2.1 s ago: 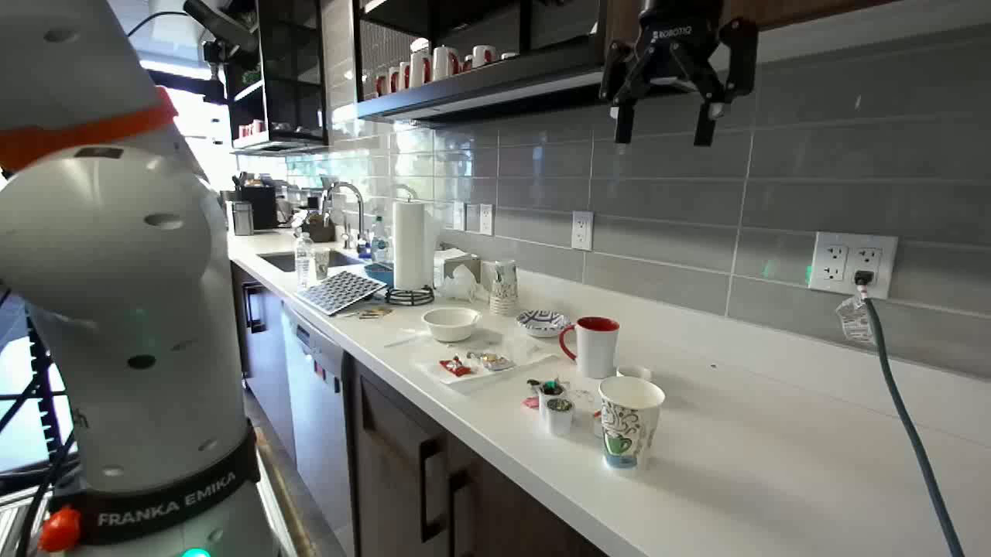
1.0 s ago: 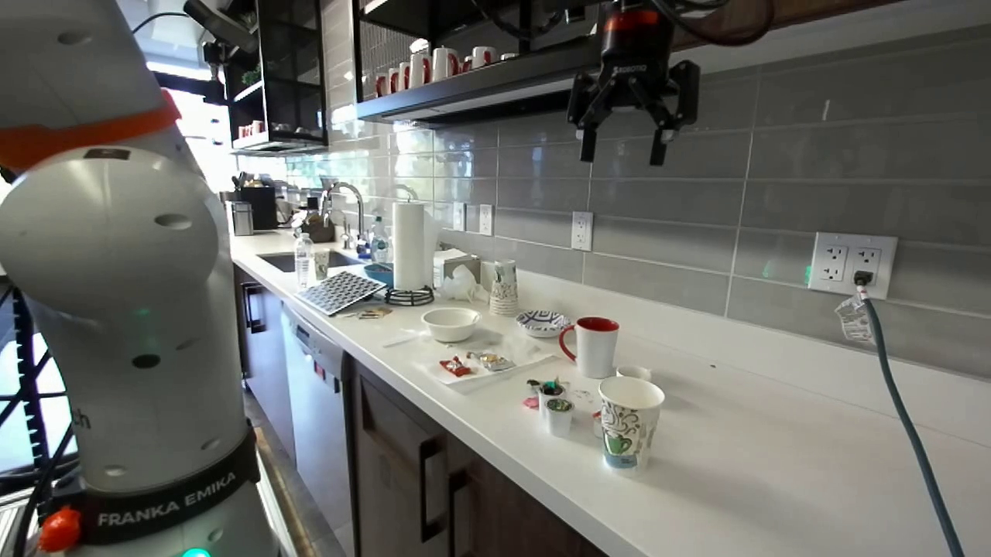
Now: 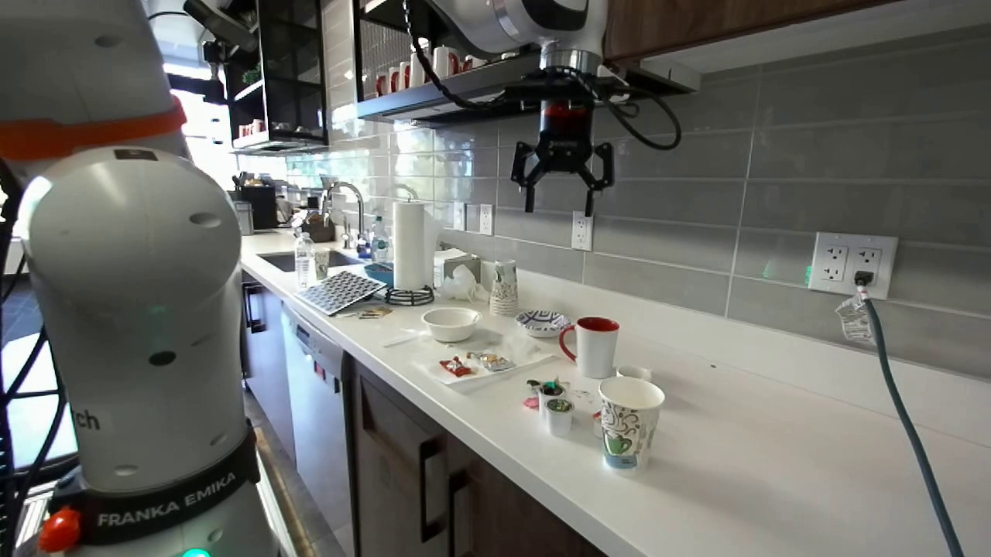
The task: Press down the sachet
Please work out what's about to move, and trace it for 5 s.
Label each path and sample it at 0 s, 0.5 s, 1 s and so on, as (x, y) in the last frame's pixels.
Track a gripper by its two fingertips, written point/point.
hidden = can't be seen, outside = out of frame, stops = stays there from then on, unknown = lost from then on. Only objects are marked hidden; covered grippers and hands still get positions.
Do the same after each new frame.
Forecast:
gripper: (588, 216)/(533, 213) (559, 226)/(507, 224) (549, 254)/(506, 259) (561, 270)/(531, 281) (561, 268)/(531, 279) (562, 264)/(529, 274) (533, 266)/(499, 274) (501, 276)/(469, 288) (491, 294)/(456, 303) (487, 298)/(452, 305) (474, 299)/(441, 307)

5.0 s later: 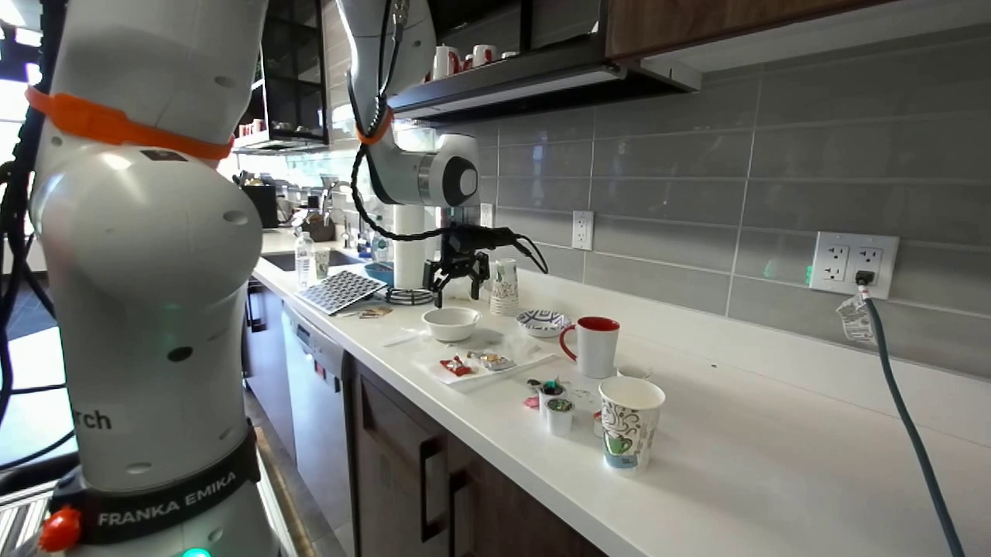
gripper: (474, 299)/(441, 307) (458, 310)/(434, 316) (447, 324)/(442, 325) (443, 333)/(443, 333) (448, 342)/(447, 342) (450, 350)/(450, 350) (449, 354)/(448, 355) (455, 358)/(454, 358) stops

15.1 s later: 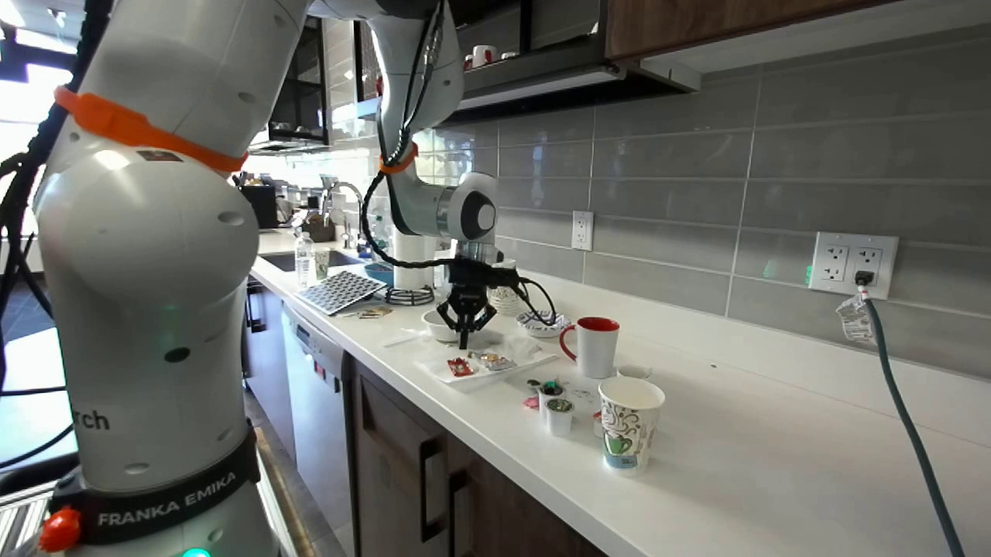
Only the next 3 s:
gripper: (464, 348)/(463, 348) (461, 334)/(461, 334) (444, 318)/(443, 318) (439, 310)/(439, 310) (437, 303)/(423, 298) (435, 298)/(404, 287) (448, 279)/(413, 276)

